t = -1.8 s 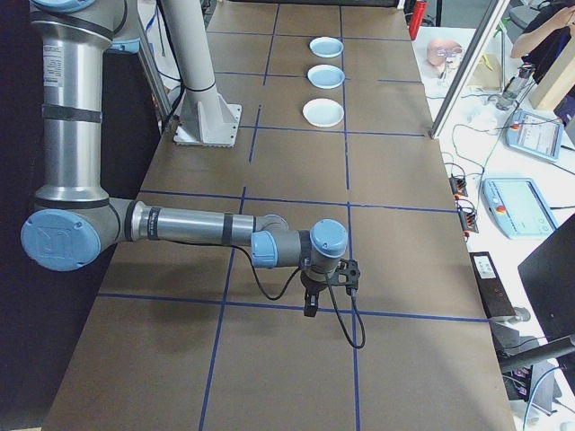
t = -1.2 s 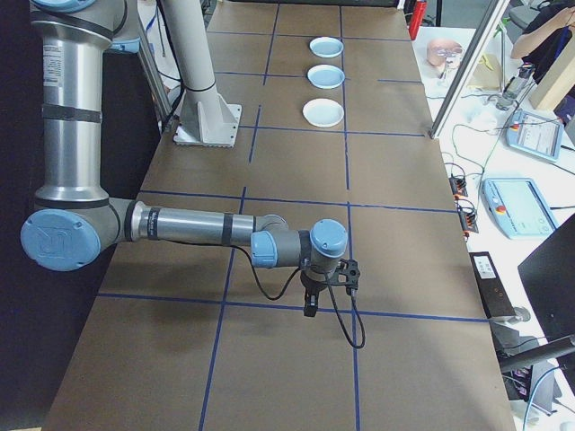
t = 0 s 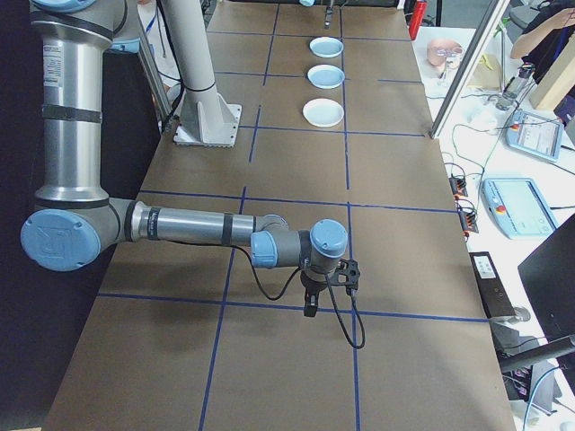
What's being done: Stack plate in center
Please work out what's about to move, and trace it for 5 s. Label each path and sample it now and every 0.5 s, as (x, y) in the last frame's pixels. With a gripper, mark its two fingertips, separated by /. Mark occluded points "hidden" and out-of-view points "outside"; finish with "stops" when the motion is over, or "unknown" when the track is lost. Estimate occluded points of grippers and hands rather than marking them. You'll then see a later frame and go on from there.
light blue plate: (326, 47) (326, 47) (326, 47) (326, 47) (325, 47) (327, 46) (330, 44) (332, 55) (333, 66) (332, 68) (331, 71)
right gripper: (327, 29)/(327, 25) (327, 35)/(327, 31) (328, 40)/(328, 37) (327, 40)/(327, 37) (326, 40)/(326, 38) (327, 39)/(327, 37) (330, 37)/(330, 35) (332, 47)/(332, 45) (332, 58)/(332, 56) (331, 60)/(331, 59) (331, 63)/(331, 61)

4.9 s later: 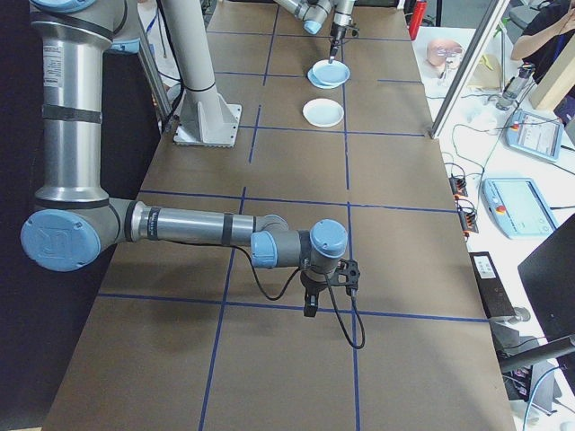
right gripper: (331, 63)/(331, 61) (330, 63)/(330, 61) (328, 63)/(328, 61) (327, 62)/(327, 60) (327, 62)/(327, 59) (328, 61)/(328, 58) (328, 67)/(328, 63) (327, 77)/(327, 73) (327, 88)/(327, 84) (326, 96)/(326, 91) (324, 101)/(324, 97)

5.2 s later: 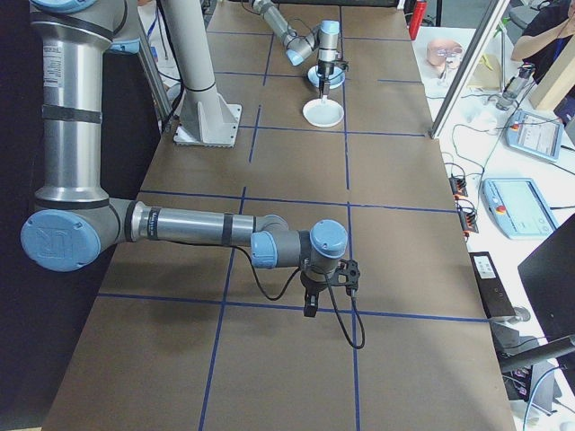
white plate: (323, 112) (323, 112) (330, 105) (336, 97) (343, 89) (339, 79) (335, 74) (332, 72) (329, 70) stops
right gripper: (323, 103)/(323, 99) (323, 103)/(323, 100) (328, 96)/(328, 93) (333, 87)/(333, 85) (339, 79)/(339, 77) (336, 69)/(336, 67) (333, 65)/(333, 63) (329, 63)/(329, 61) stops

